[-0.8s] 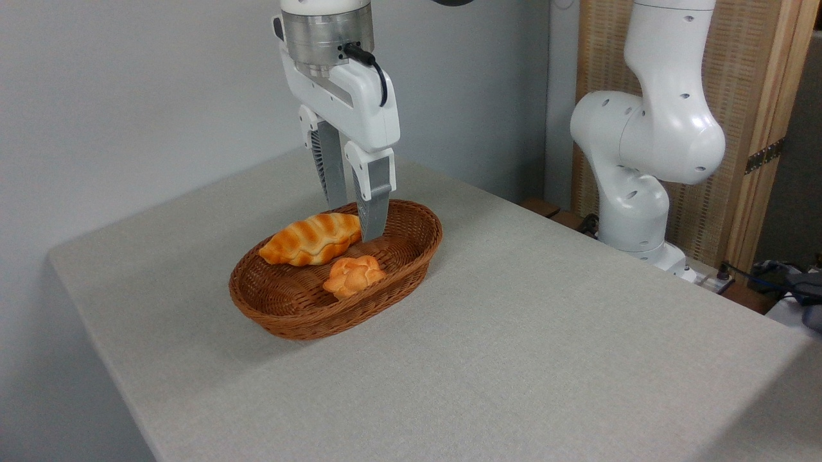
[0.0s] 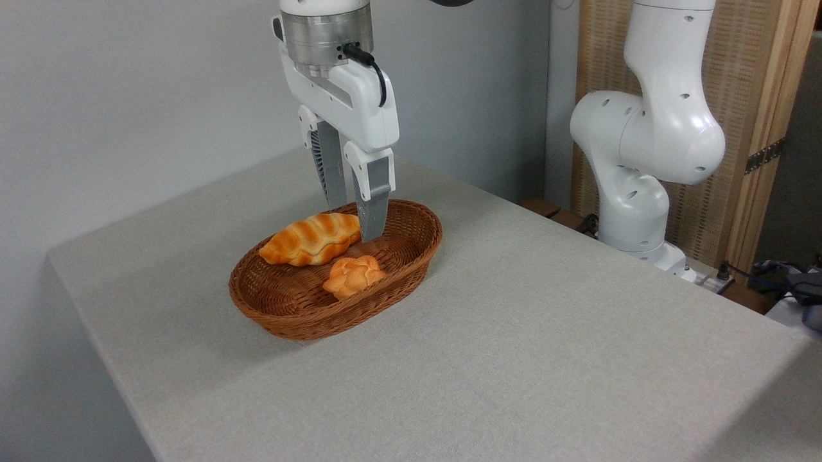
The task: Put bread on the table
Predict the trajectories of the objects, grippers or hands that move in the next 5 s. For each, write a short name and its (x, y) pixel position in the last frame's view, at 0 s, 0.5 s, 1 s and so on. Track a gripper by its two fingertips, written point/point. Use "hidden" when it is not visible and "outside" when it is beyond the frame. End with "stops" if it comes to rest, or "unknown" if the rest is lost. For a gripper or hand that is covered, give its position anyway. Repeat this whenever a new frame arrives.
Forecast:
long striped bread: (312, 240) (312, 240) (312, 240) (312, 240) (312, 240) (313, 240) (314, 242) (319, 246) (323, 251) (322, 249) (335, 257)
robot gripper: (372, 239)/(338, 208) (370, 237)/(336, 207) (364, 236)/(333, 206) (344, 235)/(319, 204) (332, 237)/(307, 209) (334, 244)/(311, 216) (338, 252)/(314, 224) (338, 255)/(317, 231) (336, 254)/(321, 239) (333, 249)/(322, 239) (346, 256)/(336, 246)

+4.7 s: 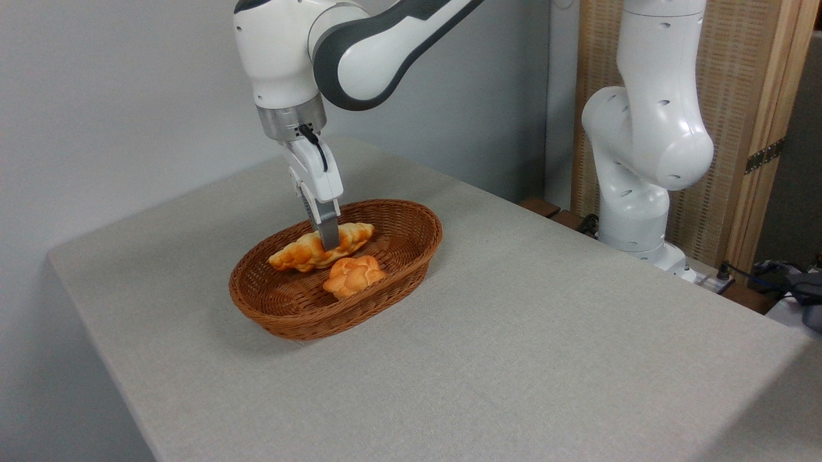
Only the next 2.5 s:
long striped bread: (321, 248) (344, 263) (367, 279) (382, 298) (372, 323) (370, 329)
robot gripper: (331, 248)/(322, 239) (356, 262)/(345, 251) (380, 276)/(367, 262) (397, 293)/(378, 273) (399, 301)/(369, 268) (352, 254)/(322, 226)

